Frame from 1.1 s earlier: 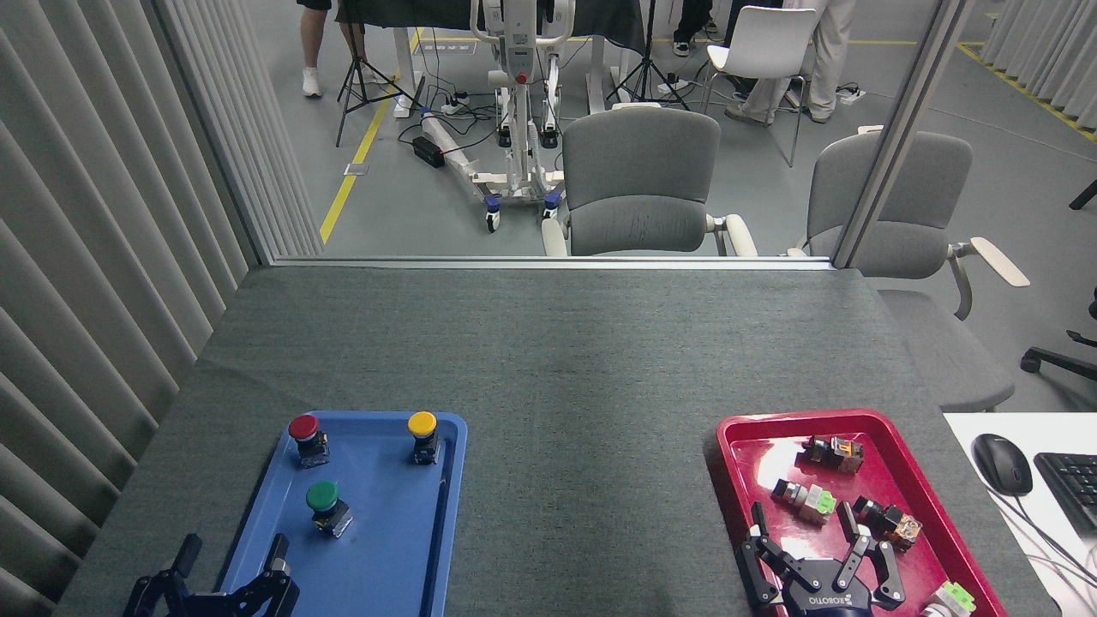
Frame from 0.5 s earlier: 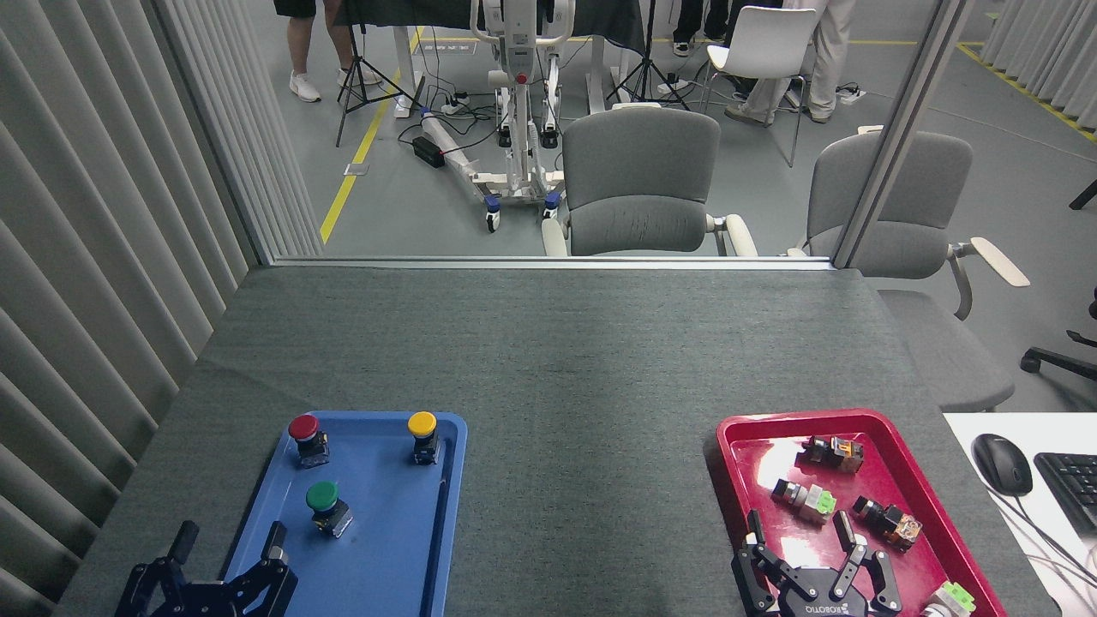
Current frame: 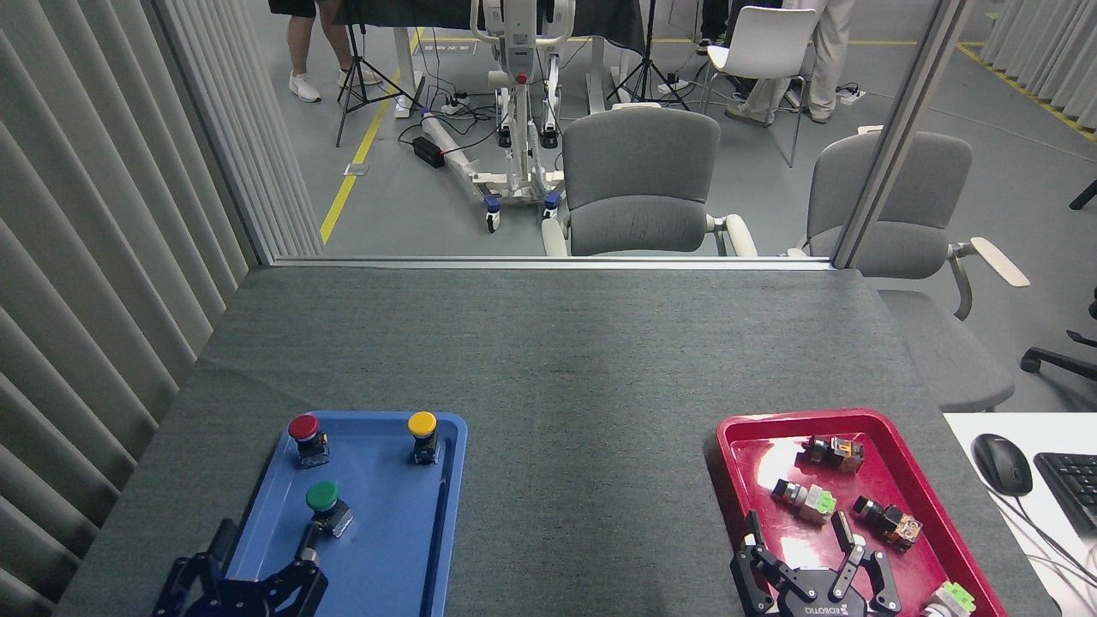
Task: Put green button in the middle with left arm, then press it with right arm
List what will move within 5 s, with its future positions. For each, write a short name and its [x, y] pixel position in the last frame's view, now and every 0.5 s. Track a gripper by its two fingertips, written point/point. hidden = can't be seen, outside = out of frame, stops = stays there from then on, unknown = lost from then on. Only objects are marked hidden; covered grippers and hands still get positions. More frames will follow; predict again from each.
green push button: [329, 509] [329, 509] [329, 509] [329, 509] [326, 506] [331, 493] [417, 482] [512, 472] [571, 483] [602, 513] [609, 530]
robot's left gripper: [232, 515]/[308, 519] [278, 513]/[345, 522] [296, 518]/[359, 528] [296, 503]/[357, 513] [324, 503]/[332, 505] [322, 478]/[322, 478] [420, 471]/[420, 471] [530, 469]/[530, 469] [579, 482]/[579, 482] [603, 510]/[605, 511] [591, 506]/[639, 548]
robot's right gripper: [833, 510]/[754, 512] [837, 512]/[757, 513] [842, 519]/[762, 518] [841, 493]/[762, 494] [838, 491]/[758, 493] [838, 487]/[758, 490] [840, 492]/[760, 495] [844, 495]/[764, 497] [841, 498]/[762, 499] [838, 501]/[759, 501] [836, 507]/[758, 507]

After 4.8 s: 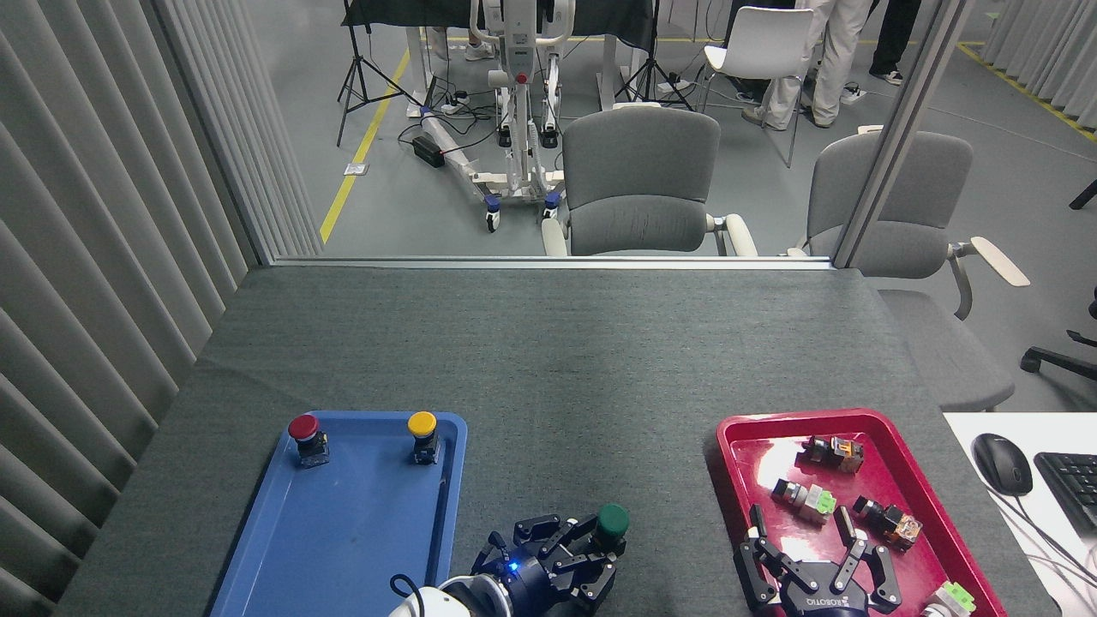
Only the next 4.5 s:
robot's left gripper: [584, 508]/[631, 547] [538, 494]/[587, 532] [358, 489]/[420, 509] [213, 545]/[287, 547] [193, 551]/[269, 548] [191, 547]/[267, 545] [190, 546]/[266, 544] [189, 545]/[265, 543] [182, 538]/[258, 538] [186, 525]/[262, 525]
robot's right gripper: [836, 506]/[757, 506] [837, 506]/[758, 506] [749, 481]/[695, 489] [630, 468]/[616, 472] [611, 487]/[601, 491] [605, 505]/[594, 509] [611, 470]/[597, 474] [701, 440]/[633, 450] [775, 494]/[703, 499] [791, 516]/[717, 519]

